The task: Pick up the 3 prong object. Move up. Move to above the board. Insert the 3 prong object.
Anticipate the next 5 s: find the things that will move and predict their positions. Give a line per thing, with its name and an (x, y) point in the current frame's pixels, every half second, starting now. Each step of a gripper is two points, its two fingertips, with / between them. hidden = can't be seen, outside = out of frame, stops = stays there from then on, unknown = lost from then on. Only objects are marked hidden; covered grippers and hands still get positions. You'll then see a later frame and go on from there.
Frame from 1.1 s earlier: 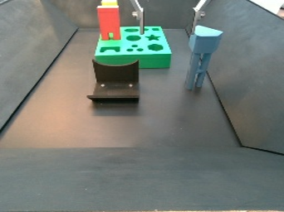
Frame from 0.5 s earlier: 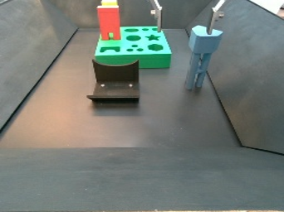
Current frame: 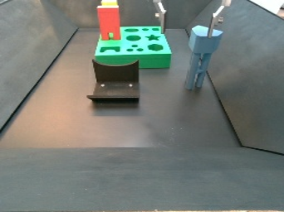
blue three-prong peg: (201, 54) (201, 54) (201, 54) (201, 54) (202, 54) (202, 51) (204, 43) (206, 34) (209, 19) (216, 5) (218, 3)
gripper: (165, 32)/(205, 36) (177, 35)/(216, 39) (182, 38)/(218, 44) (186, 40)/(219, 47) (194, 44)/(209, 47) (195, 43)/(210, 46) (195, 40)/(210, 44) (200, 22)/(216, 26) (205, 2)/(222, 5) outside outside

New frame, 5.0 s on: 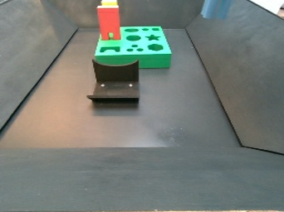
blue three-prong peg: (218, 3) (187, 1) hidden hidden hidden (140, 4) (136, 6) (131, 9) (132, 14) (132, 17) (133, 19)
gripper: outside outside outside outside outside outside outside outside outside/(134, 2) (126, 2)/(134, 4) (127, 6)/(135, 9)

